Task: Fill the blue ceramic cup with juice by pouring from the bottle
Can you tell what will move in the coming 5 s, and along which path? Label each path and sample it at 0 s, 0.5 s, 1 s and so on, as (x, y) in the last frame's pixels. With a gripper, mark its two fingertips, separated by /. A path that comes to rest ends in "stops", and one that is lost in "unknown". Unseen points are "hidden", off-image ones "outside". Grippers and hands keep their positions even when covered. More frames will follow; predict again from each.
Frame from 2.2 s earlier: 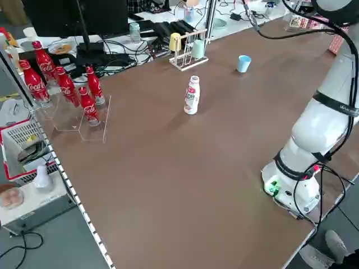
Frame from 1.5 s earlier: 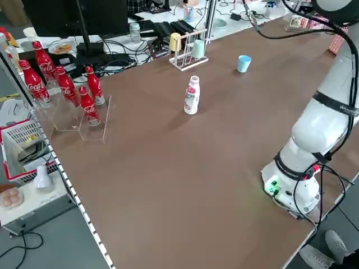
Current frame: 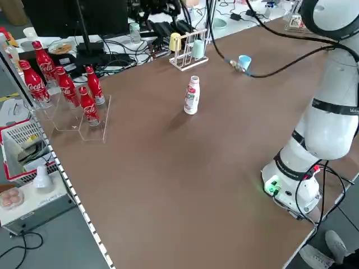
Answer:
white juice bottle with pink label: (192, 96) (192, 96) (192, 96) (192, 96) (192, 96) (192, 96) (192, 95) (193, 91) (193, 86) (196, 72) (204, 62)
left gripper: (147, 28)/(173, 25) (153, 50)/(174, 55) (158, 71)/(175, 86) (166, 84)/(180, 101) (174, 88)/(188, 104) (181, 90)/(194, 102) (186, 90)/(199, 99) (187, 86)/(200, 94) (188, 81)/(201, 88) (192, 67)/(204, 74) (200, 57)/(211, 64)
right gripper: outside outside (260, 30)/(275, 38) (256, 36)/(271, 45) (251, 44)/(266, 53) (248, 46)/(263, 55) (245, 48)/(260, 58) (241, 52)/(256, 62) (238, 55)/(253, 65) (237, 57)/(251, 67) (237, 58)/(250, 68)

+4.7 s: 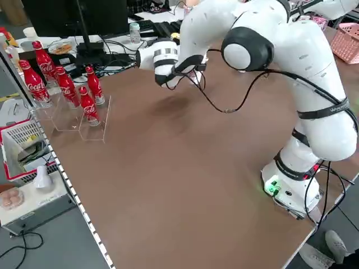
white juice bottle with pink label: (198, 64) (207, 61) (216, 58) (225, 55) (227, 57) (229, 59) (230, 60) (230, 60) (230, 60) stops
left gripper: (194, 59)/(206, 66) (204, 56)/(215, 63) (214, 52)/(224, 60) (223, 49)/(233, 57) (225, 51)/(235, 59) (227, 53)/(236, 61) (227, 54)/(237, 61) (228, 55)/(237, 62) (228, 54)/(237, 61) stops

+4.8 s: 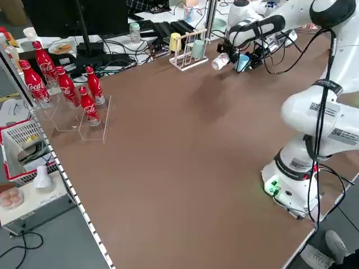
white juice bottle with pink label: (229, 57) (230, 57) (231, 58) (232, 57) (232, 56) (232, 56) (233, 55) (232, 55) (230, 55) (226, 53) (217, 49)
left gripper: (227, 52)/(236, 59) (228, 52)/(237, 60) (230, 52)/(238, 60) (230, 52)/(238, 60) (231, 51)/(238, 60) (231, 50)/(238, 60) (232, 49)/(239, 59) (230, 49)/(238, 58) (229, 49)/(237, 58) (224, 47)/(233, 56) (214, 44)/(224, 52)

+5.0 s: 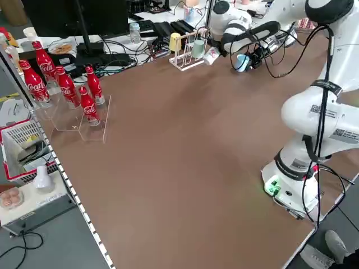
white juice bottle with pink label: (217, 49) (210, 52) (203, 55) (198, 61) (194, 72) (190, 83) (189, 86) stops
left gripper: (214, 44)/(224, 52) (206, 47)/(217, 55) (199, 50)/(210, 57) (193, 56)/(204, 63) (189, 67)/(201, 74) (185, 78)/(197, 85) (183, 80)/(197, 89) (183, 80)/(198, 91) (182, 80)/(199, 93) (180, 81)/(196, 94) (177, 81)/(194, 96)
right gripper: (237, 59)/(248, 67) (238, 57)/(250, 66) (239, 55)/(251, 64) (242, 51)/(255, 60) (246, 44)/(261, 54) (251, 38)/(266, 48) outside outside outside outside outside

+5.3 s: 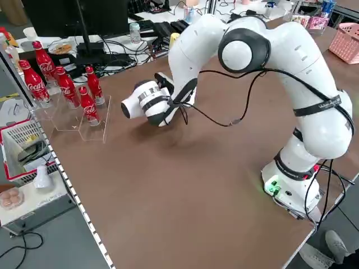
left gripper: (176, 82)/(192, 96) (169, 72)/(186, 88) (167, 48)/(186, 64) (168, 27)/(188, 44) outside outside outside outside outside outside outside

